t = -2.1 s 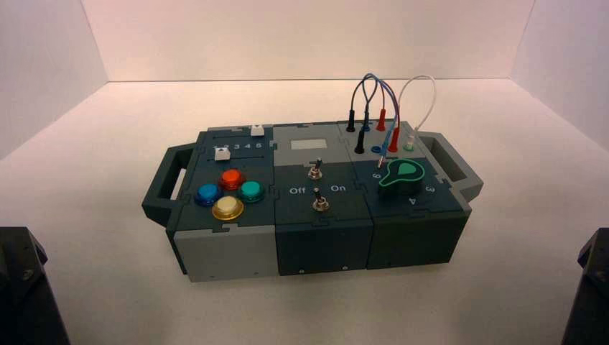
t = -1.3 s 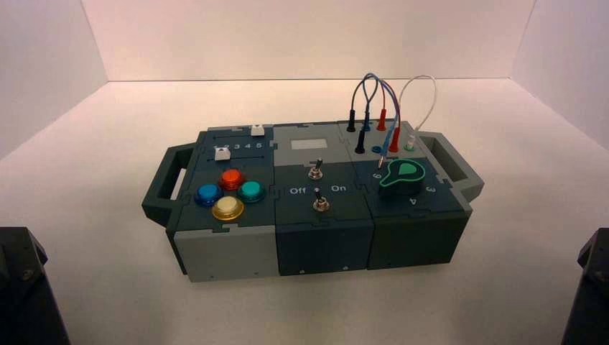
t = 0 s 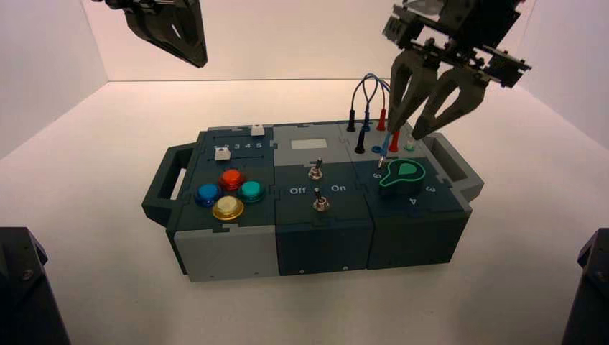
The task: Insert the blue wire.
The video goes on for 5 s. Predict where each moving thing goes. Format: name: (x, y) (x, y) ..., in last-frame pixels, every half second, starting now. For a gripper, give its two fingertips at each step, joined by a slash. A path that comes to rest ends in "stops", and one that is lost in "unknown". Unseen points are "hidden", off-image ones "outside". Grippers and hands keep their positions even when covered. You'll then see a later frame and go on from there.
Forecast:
blue wire plug: (384, 150) (384, 150) (384, 150) (384, 150) (386, 150) (388, 151) (378, 139) (368, 128) (374, 126) (380, 124) (380, 127)
robot's right gripper: (375, 118)/(437, 134) (372, 136)/(431, 149) (365, 132)/(423, 146) (363, 135)/(417, 148) (359, 136)/(414, 149) (380, 151)/(392, 153) (382, 123)/(394, 125) (357, 125)/(368, 125) (369, 123)/(380, 122) stops

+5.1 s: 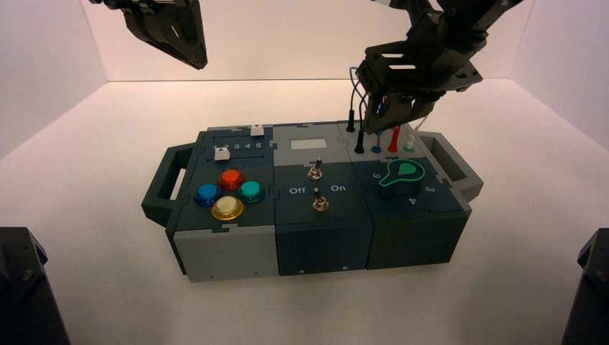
robot's right gripper: (368, 126)/(379, 125) (367, 127)/(378, 126) (368, 126)/(378, 125) (366, 128)/(376, 127) (369, 129)/(379, 128) (368, 130)/(378, 128) (366, 131)/(377, 130) (367, 134)/(378, 133) (370, 138)/(380, 136) (368, 138)/(379, 136) (365, 140)/(375, 138)

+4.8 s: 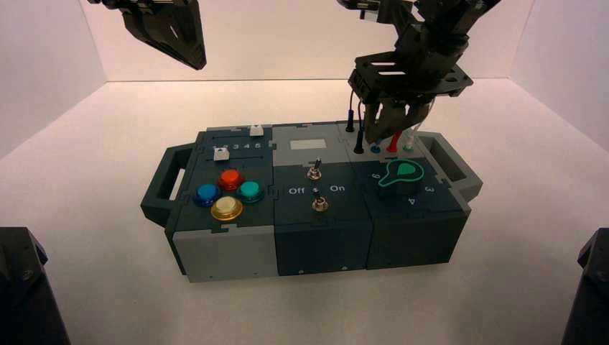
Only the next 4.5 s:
robot's right gripper: (366, 139)/(377, 137) (362, 143)/(373, 141) (362, 145)/(372, 143) (353, 143)/(373, 139) (347, 141)/(383, 135) (357, 133)/(388, 128) (372, 133)/(378, 132) (374, 138)/(379, 137) (373, 144)/(379, 143) (359, 134)/(395, 128)

